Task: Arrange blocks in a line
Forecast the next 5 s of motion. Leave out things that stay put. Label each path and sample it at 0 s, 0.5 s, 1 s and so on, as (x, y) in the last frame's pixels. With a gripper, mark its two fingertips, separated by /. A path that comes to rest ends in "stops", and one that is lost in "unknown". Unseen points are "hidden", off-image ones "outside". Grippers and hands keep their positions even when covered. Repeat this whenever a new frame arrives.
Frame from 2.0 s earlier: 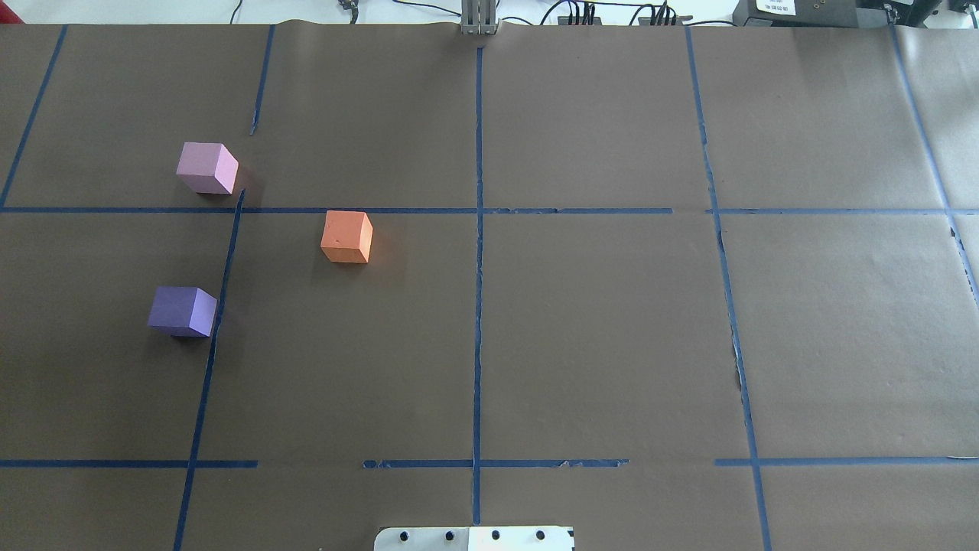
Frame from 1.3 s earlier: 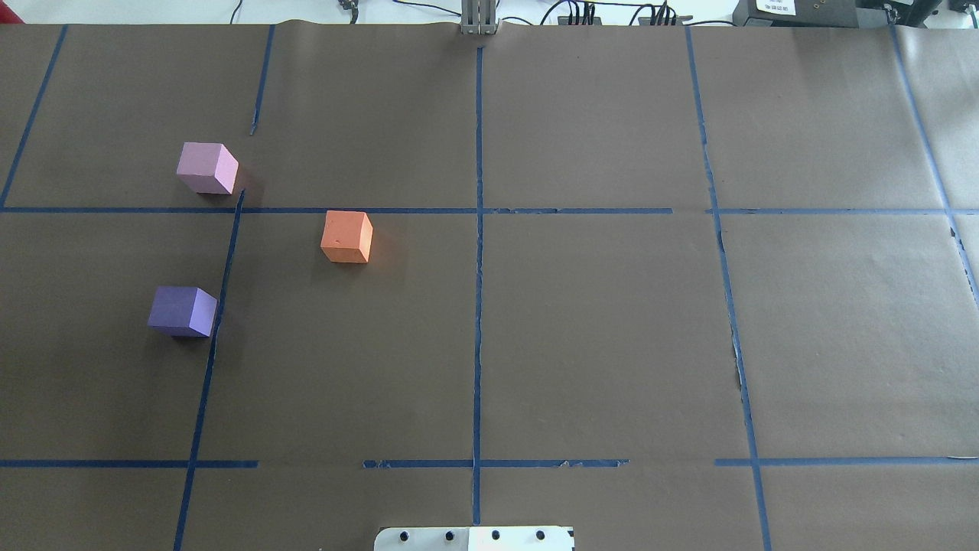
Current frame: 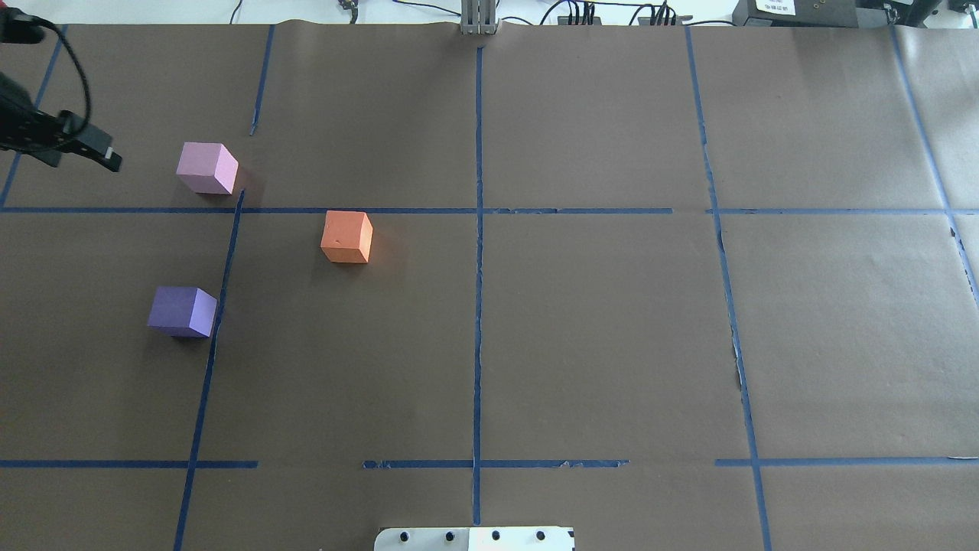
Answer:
orange cube: (347, 237) (347, 237) (347, 237) (347, 237) (347, 237) (347, 237) (347, 237) (348, 236) (341, 224) (273, 202) (172, 206)
robot's left gripper: (59, 162)/(115, 167) (252, 218)/(307, 224) (301, 227)/(357, 232) (305, 231)/(360, 232) (313, 236)/(368, 237) (317, 241)/(372, 243) (323, 248)/(374, 250) (329, 250)/(373, 252) (333, 240)/(367, 241) (263, 211)/(299, 211) (159, 219)/(193, 223)

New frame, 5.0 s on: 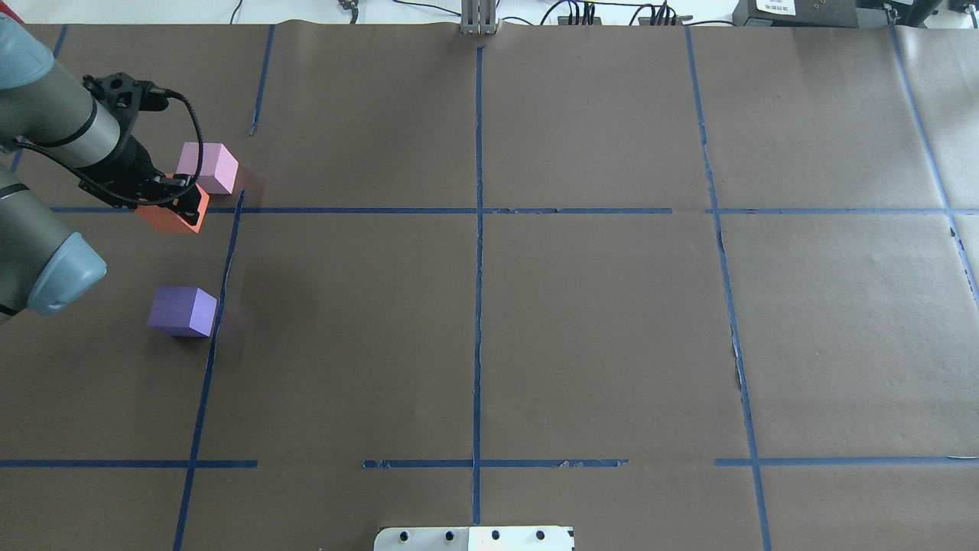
orange cube: (173, 205) (166, 211) (176, 217) (188, 228) (192, 233) stops
robot's left gripper: (163, 218)/(197, 221) (153, 224)/(186, 228) (167, 231)/(198, 234) (183, 246)/(213, 248) (184, 252)/(215, 253) (184, 253)/(215, 254) (178, 253)/(217, 254) (169, 247)/(221, 249) (155, 219)/(209, 221) (104, 173)/(165, 173) (0, 137)/(64, 146)

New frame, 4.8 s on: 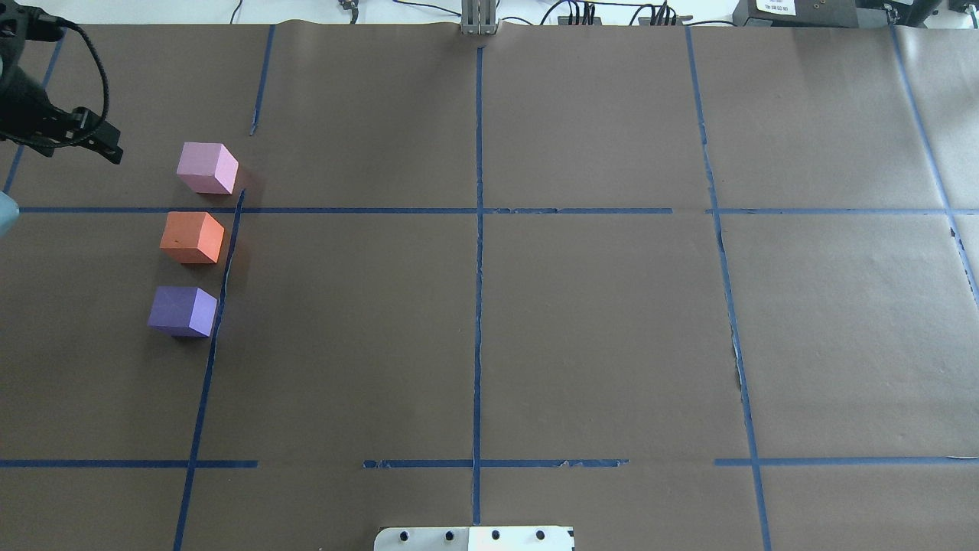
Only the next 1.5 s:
robot's left gripper: (55, 152)/(117, 159) outside outside outside

